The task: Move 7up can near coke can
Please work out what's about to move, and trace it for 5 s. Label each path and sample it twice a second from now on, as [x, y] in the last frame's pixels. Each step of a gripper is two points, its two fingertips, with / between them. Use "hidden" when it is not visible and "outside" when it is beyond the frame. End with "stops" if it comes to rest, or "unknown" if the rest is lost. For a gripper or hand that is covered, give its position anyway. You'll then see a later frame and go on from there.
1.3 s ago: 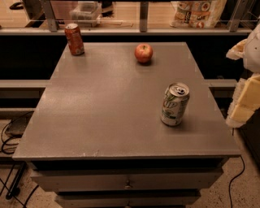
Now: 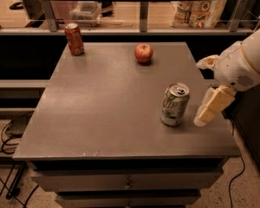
7up can: [175, 104] [173, 102] [171, 99] [170, 89] [171, 79] [163, 78] [144, 76] [126, 66] [115, 58] [110, 52] [109, 48]
robot gripper: [197, 123]/[197, 65] [184, 117]/[185, 72] [172, 112]/[174, 79] [163, 99]/[166, 76] [164, 89]/[167, 65] [156, 88]/[160, 64] [135, 84]/[142, 63] [116, 73]/[125, 53] [106, 63]/[115, 46] [101, 56]/[110, 40] [100, 52]/[108, 37]

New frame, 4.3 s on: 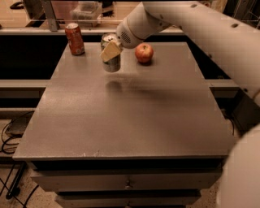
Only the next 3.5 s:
7up can: [111, 53] [110, 49] [108, 46] [105, 44] [100, 45] [95, 44] [92, 43] [93, 44]
robot gripper: [101, 57]/[110, 41] [100, 53]/[109, 38] [99, 49]/[108, 35] [96, 47]/[105, 34] [91, 47]/[100, 34] [86, 46]/[95, 34] [81, 46]/[92, 33] [81, 47]/[92, 34]

